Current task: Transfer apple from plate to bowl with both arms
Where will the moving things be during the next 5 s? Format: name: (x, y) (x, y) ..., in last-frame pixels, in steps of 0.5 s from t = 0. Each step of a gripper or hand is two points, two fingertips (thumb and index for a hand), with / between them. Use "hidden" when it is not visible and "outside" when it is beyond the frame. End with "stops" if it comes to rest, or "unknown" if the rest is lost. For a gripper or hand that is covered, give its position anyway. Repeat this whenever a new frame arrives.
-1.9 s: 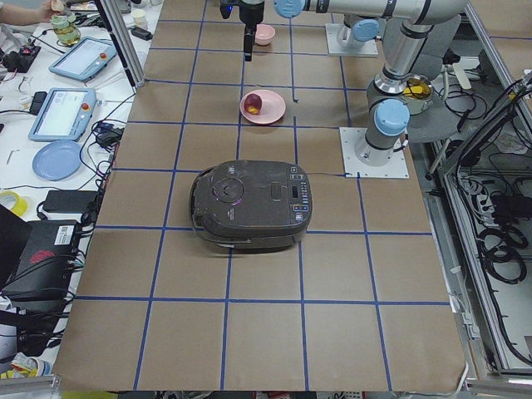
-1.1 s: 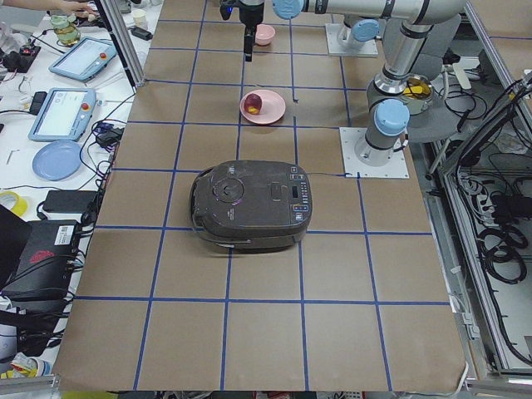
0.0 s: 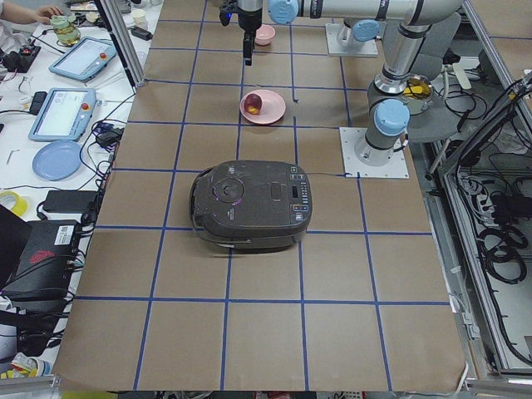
red apple: (253, 104) (253, 104) (253, 104) (253, 104) (253, 104) (253, 104) (253, 104) (253, 104) (252, 97) (252, 90) (249, 66)
human hand: (50, 21)/(62, 14) (52, 24)/(65, 15) (52, 24)/(65, 15) (52, 24)/(65, 15) (52, 24)/(65, 15) (52, 24)/(65, 15) (60, 18)/(70, 12) (69, 10)/(78, 7) (75, 12)/(83, 8) (80, 15)/(88, 11) (66, 12)/(73, 8)
robot's left gripper: (249, 67)/(251, 53) (246, 73)/(249, 59) (243, 78)/(245, 63) (244, 75)/(247, 60) (245, 86)/(248, 71) (245, 102)/(248, 88) (249, 107)/(252, 93) (251, 110)/(255, 97) (251, 110)/(254, 100) (250, 99)/(253, 89) (246, 74)/(249, 63)
robot's right gripper: outside outside outside outside outside outside outside (257, 11)/(259, 2) (258, 18)/(261, 11) stops

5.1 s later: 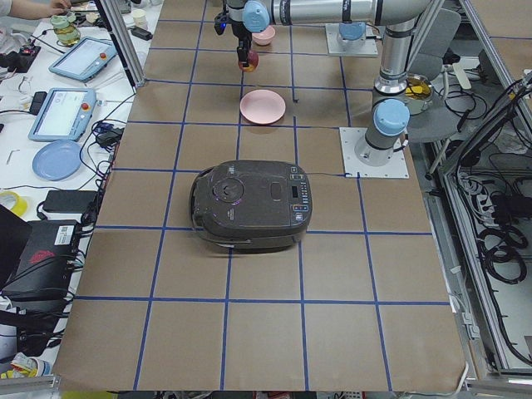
red apple: (249, 61) (251, 59) (253, 58) (254, 57) (254, 57) (255, 57) (256, 58) stops
small pink bowl: (263, 35) (263, 35) (263, 36) (260, 33) (258, 40) (258, 54) (260, 63) stops
human hand: (63, 11)/(70, 7) (58, 15)/(66, 10) (52, 19)/(63, 13) (50, 21)/(61, 14) (50, 21)/(62, 14) (51, 22)/(62, 15) (51, 22)/(62, 15) (51, 22)/(62, 15) (51, 22)/(62, 15) (54, 22)/(65, 15) (71, 19)/(82, 15)
robot's left gripper: (246, 70)/(249, 59) (248, 66)/(250, 55) (251, 66)/(253, 55) (252, 66)/(254, 55) (252, 66)/(254, 55) (253, 67)/(255, 56) (254, 68)/(255, 56) (256, 60)/(254, 49) (259, 59)/(256, 49) (260, 64)/(257, 55) (259, 68)/(257, 59)
robot's right gripper: (258, 21)/(261, 13) (257, 32)/(259, 24) (262, 37)/(262, 34) (262, 33)/(262, 32) (257, 38)/(258, 37) (260, 57)/(260, 57) (256, 56)/(257, 51) (249, 26)/(252, 16) outside outside outside

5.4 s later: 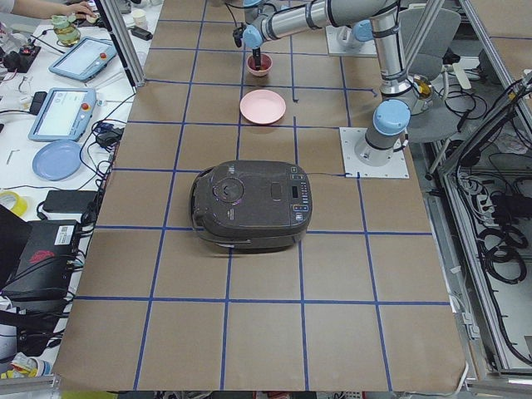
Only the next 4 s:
human hand: (85, 17)/(95, 15) (83, 16)/(92, 14) (81, 15)/(89, 13) (79, 15)/(87, 12) (77, 16)/(87, 12) (81, 16)/(91, 13) (81, 15)/(90, 12) (74, 14)/(82, 9) (69, 12)/(77, 7)
robot's left gripper: (258, 72)/(256, 62) (252, 66)/(251, 56) (251, 71)/(254, 61) (248, 78)/(251, 67) (247, 77)/(250, 63) (243, 72)/(246, 56) (243, 67)/(245, 50) (244, 65)/(246, 49) (245, 61)/(247, 44)

